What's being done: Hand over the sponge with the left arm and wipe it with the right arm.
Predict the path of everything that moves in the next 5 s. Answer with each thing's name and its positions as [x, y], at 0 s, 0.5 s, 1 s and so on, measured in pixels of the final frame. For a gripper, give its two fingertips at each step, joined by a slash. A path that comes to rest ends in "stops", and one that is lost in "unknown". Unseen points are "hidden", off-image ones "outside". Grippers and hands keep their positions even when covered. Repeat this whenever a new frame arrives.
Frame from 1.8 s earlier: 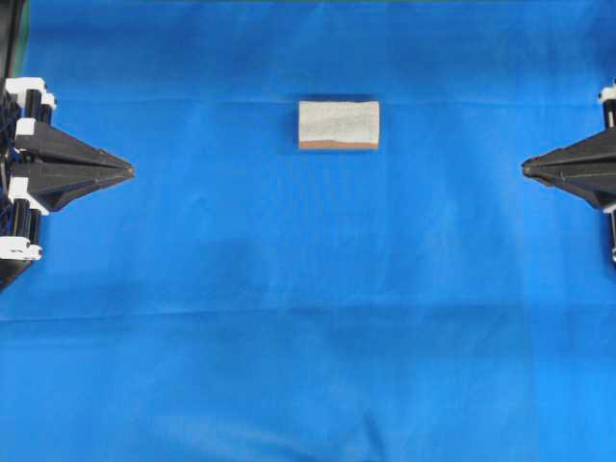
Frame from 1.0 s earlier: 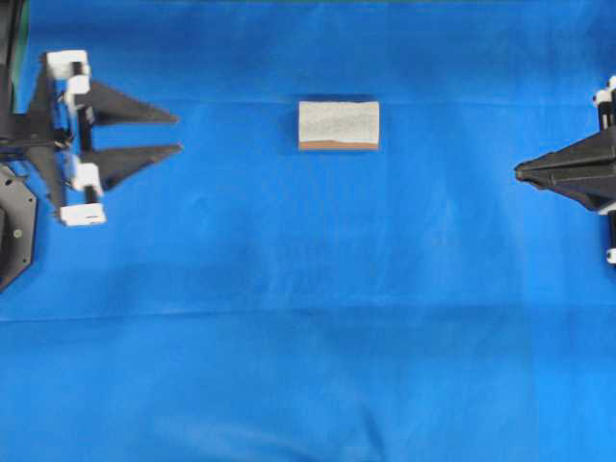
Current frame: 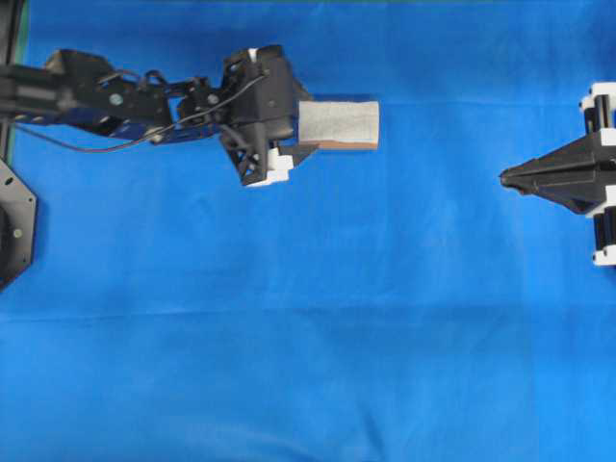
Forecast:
grey and orange sponge: [339, 125] [339, 125] [339, 124] [335, 129] [329, 160] [325, 192] stops
robot's left gripper: [315, 93]/[323, 157] [324, 95]/[331, 155] [326, 112]/[328, 133] [325, 112]/[326, 126] [313, 168]/[313, 185] [312, 184]/[312, 201] [313, 184]/[312, 201] [313, 184]/[311, 201] [313, 185]/[311, 202] [314, 186]/[312, 201] [303, 154]/[296, 230]
robot's right gripper: [512, 189]/[510, 167] [509, 190]/[507, 168] [506, 187]/[504, 165] [502, 181]/[501, 159] [501, 180]/[500, 159] [485, 177]/[485, 156] [399, 209]/[399, 138] [327, 219]/[331, 148] [320, 223]/[325, 156] [322, 207]/[324, 171] [328, 205]/[330, 169]

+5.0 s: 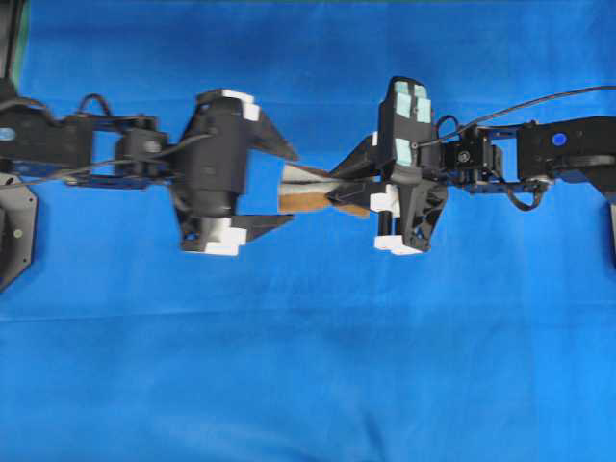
grey and orange sponge: [325, 191] [331, 195] [338, 206] [342, 237] [346, 200] [352, 148] [346, 202] [344, 232] [350, 178] [349, 171] [344, 243]
robot's left gripper: [305, 154]/[297, 230] [219, 150]/[212, 232] [212, 148]/[205, 230] stops
robot's right gripper: [328, 206]/[330, 170] [334, 205]/[335, 169] [344, 224]/[345, 189] [348, 254]/[349, 224] [349, 215]/[351, 185] [355, 147]/[361, 118] [349, 233]/[350, 203] [352, 277]/[350, 246] [356, 158]/[360, 129] [354, 182]/[356, 152] [356, 296]/[352, 265]

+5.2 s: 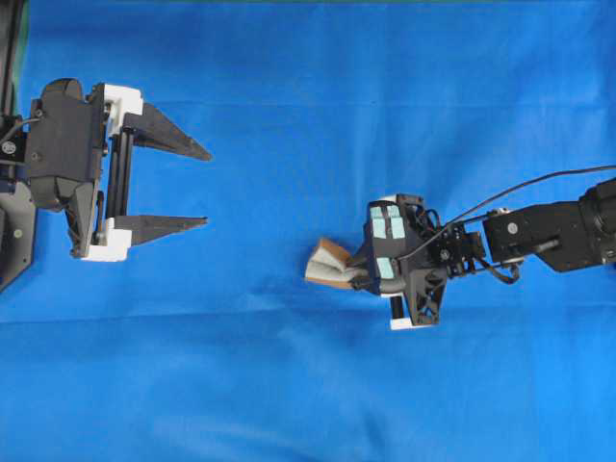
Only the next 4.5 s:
grey and orange sponge: [344, 267] [346, 197] stops
robot's left gripper: [212, 149]/[205, 231] [212, 149]/[205, 231] [212, 149]/[205, 231] [212, 149]/[204, 231] [212, 149]/[204, 231] [212, 149]/[204, 231] [208, 147]/[201, 229] [165, 131]/[157, 219] [106, 135]/[97, 221] [89, 151]/[80, 231]
robot's right gripper: [356, 299]/[351, 268] [352, 203]/[353, 173] [351, 202]/[352, 173] [349, 231]/[349, 172] [344, 218]/[346, 155] [355, 211]/[357, 139] [368, 204]/[371, 130] [486, 182]/[491, 97] [555, 191]/[559, 111] [545, 212]/[545, 138]

